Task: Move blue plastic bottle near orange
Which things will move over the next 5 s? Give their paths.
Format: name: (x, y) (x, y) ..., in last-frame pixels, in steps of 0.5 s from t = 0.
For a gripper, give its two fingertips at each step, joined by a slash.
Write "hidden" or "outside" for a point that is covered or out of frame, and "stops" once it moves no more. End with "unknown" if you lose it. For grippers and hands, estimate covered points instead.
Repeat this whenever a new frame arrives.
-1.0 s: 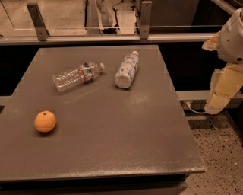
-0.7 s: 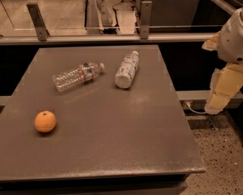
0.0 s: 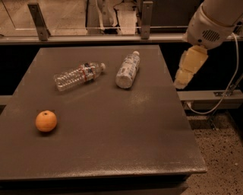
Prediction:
robot gripper with yellow fingers: (178, 86)/(184, 39) (152, 73)/(171, 36) (129, 63)/(162, 36) (122, 61)/(160, 40) (116, 60)/(157, 44) (111, 60)/(154, 49) (108, 64)/(150, 57) (109, 69)/(145, 64) (115, 74)/(139, 72) (121, 74)/(141, 69) (120, 74)/(140, 68)

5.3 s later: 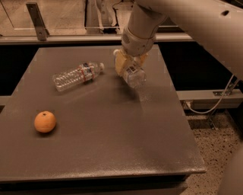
blue-labelled plastic bottle: (130, 69) (124, 85) (111, 111) (97, 121) (90, 121) (76, 118) (77, 111) (84, 105) (92, 112) (96, 118) (96, 122)
robot gripper with yellow fingers: (120, 75)/(139, 67) (114, 93)/(132, 82) (103, 121)/(118, 107) (90, 134)/(105, 117) (82, 134)/(98, 117) (68, 133)/(84, 115) (69, 126)/(86, 109) (76, 119)/(95, 105) (83, 124)/(102, 110) (84, 130)/(109, 114) (77, 133)/(115, 110)

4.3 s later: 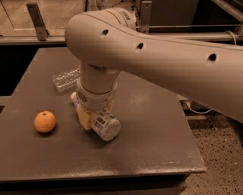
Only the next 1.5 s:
blue-labelled plastic bottle: (96, 117) (96, 121) (96, 124) (96, 126)
robot gripper with yellow fingers: (87, 129)/(107, 115) (80, 132)/(113, 111) (72, 135)/(119, 108) (67, 137)/(123, 105)

